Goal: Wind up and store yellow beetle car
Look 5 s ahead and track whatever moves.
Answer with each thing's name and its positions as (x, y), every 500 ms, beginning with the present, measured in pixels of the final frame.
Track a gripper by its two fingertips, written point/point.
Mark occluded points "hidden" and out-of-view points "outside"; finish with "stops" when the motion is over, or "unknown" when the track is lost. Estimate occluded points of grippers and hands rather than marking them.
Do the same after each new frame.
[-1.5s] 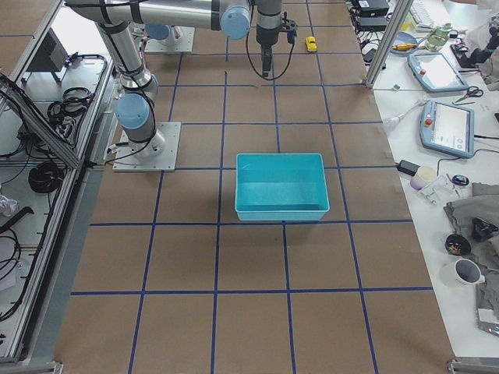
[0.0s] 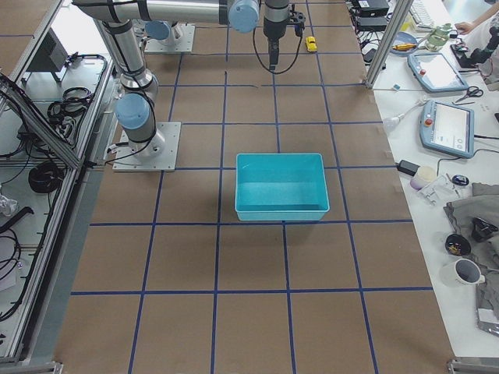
robot's left gripper: outside outside outside outside outside (308, 3)/(293, 8) (318, 23)/(302, 24) (319, 35)/(304, 34) (318, 39)/(303, 39) stops
robot's right gripper: (271, 53)/(272, 70) (266, 60)/(267, 75) (266, 65)/(268, 80) (266, 66)/(268, 81) (266, 64)/(268, 78) (265, 62)/(268, 77) (264, 61)/(267, 76) stops

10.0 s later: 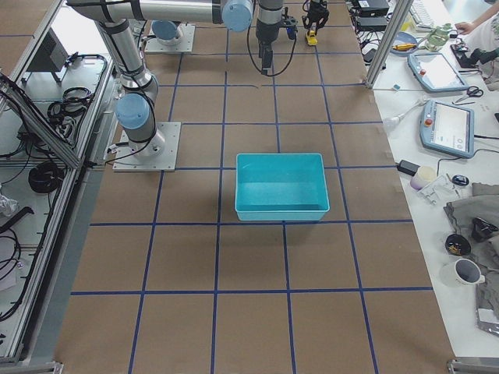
yellow beetle toy car: (311, 37) (311, 36) (310, 36) (310, 35) (310, 34) (310, 34) (311, 42) (313, 50) (315, 64) (319, 84) (321, 92)
robot's left gripper: (315, 35)/(308, 36) (315, 34)/(308, 34) (314, 33)/(308, 33) (314, 33)/(308, 33) (314, 32)/(308, 32) (312, 31)/(306, 31) (313, 31)/(305, 31) (318, 28)/(302, 28) (318, 27)/(303, 27) (318, 25)/(302, 26) (307, 15)/(292, 18)

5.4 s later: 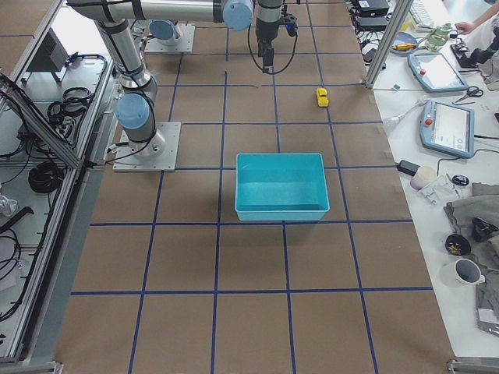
yellow beetle toy car: (322, 97) (322, 97) (322, 97) (322, 97) (322, 97) (322, 97) (320, 96) (319, 94) (313, 105) (304, 129) (294, 153)
robot's left gripper: (295, 1)/(281, 9) outside outside outside outside stops
robot's right gripper: (263, 58)/(269, 72) (284, 63)/(298, 74) (293, 75)/(312, 79) (301, 82)/(320, 84) (311, 89)/(330, 90) (310, 94)/(329, 96) (311, 95)/(329, 98) (315, 97)/(324, 99) (310, 86)/(320, 88) (301, 97)/(312, 100) (287, 146)/(298, 148)

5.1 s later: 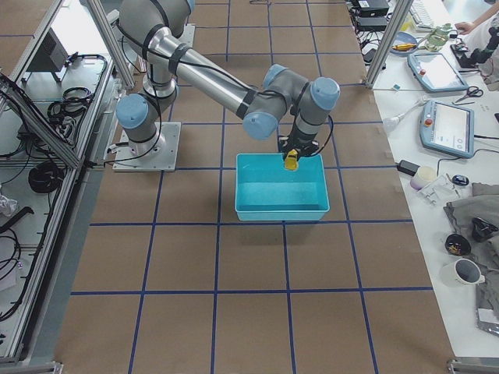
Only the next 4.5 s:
yellow beetle toy car: (292, 160) (285, 176) (280, 187) (280, 189) stops
robot's right gripper: (285, 158)/(296, 160) (275, 180)/(287, 180) (273, 187)/(284, 188) (271, 185)/(292, 186) (272, 163)/(295, 168) (273, 118)/(292, 132) (273, 72)/(281, 88) (270, 48)/(274, 64) (269, 56)/(269, 73) (268, 54)/(267, 71)

